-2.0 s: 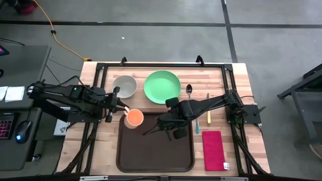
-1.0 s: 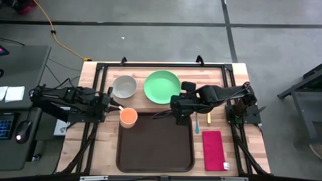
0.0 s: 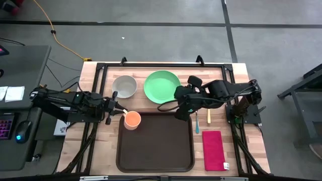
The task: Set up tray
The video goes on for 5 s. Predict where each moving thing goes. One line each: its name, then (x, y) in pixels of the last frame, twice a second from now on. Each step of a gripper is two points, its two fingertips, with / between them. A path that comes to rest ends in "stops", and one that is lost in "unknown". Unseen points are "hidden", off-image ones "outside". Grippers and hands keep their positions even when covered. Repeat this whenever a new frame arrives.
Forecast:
robot's right gripper: (177, 98)/(178, 95) (174, 99)/(175, 96) (176, 103)/(177, 100) (180, 106)/(181, 103) (181, 104)/(182, 101) (179, 104)/(180, 102) (178, 104)/(180, 101) (178, 103)/(180, 101) (178, 103)/(180, 101) (181, 102)/(182, 100) (187, 102)/(188, 100)

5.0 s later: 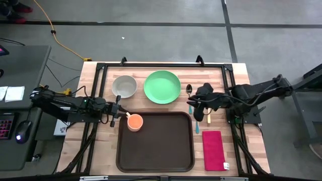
robot's right gripper: (187, 102)/(188, 100) (195, 98)/(196, 96) (195, 104)/(196, 101) stops

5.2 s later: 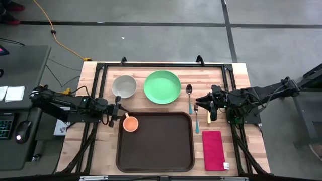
robot's left gripper: (129, 112)/(127, 118) (126, 114)/(124, 120) (125, 111)/(123, 117) (124, 112)/(122, 118) (123, 108)/(121, 114) (126, 106)/(124, 113) (126, 97)/(126, 104) (124, 87)/(126, 94) (127, 87)/(129, 94) (137, 82)/(139, 89) (149, 80)/(149, 87)
robot's right gripper: (195, 103)/(196, 101) (195, 103)/(196, 101) (195, 103)/(196, 101) (195, 103)/(196, 101) (199, 102)/(200, 99) (202, 104)/(202, 102) stops

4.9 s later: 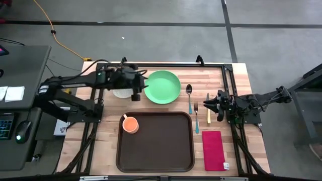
robot's left gripper: (148, 79)/(148, 86) (152, 86)/(150, 93) (154, 97)/(152, 102) (155, 102)/(152, 107) (155, 101)/(152, 106) (155, 101)/(153, 107) (155, 101)/(153, 106) (155, 103)/(154, 103) (154, 103)/(154, 103) (154, 102)/(154, 102) (156, 99)/(156, 99)

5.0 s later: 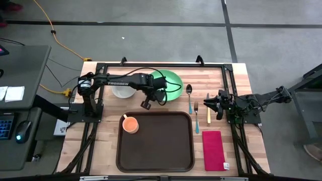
green plate: (165, 85) (164, 88) (165, 94) (165, 100) (164, 105) (164, 111) (163, 123) (163, 129) (160, 134) (158, 138) (158, 140)
robot's left gripper: (156, 99)/(156, 99) (153, 102)/(153, 102) (153, 109)/(152, 109) (151, 120)/(151, 120) (153, 121)/(153, 121) (152, 129)/(152, 129) (149, 142)/(149, 142) (149, 146)/(149, 146) (147, 152)/(147, 152) (145, 156)/(145, 156) (145, 158)/(145, 158)

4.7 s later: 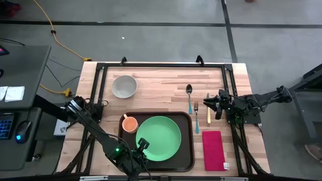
robot's left gripper: (145, 157)/(145, 157) (145, 158)/(145, 158) (145, 158)/(145, 158) (145, 158)/(145, 158) (145, 159)/(145, 159) (145, 159)/(144, 160) (143, 161)/(143, 162) (143, 161)/(142, 162) (143, 161)/(142, 163) (144, 160)/(141, 164) (143, 161)/(140, 166)

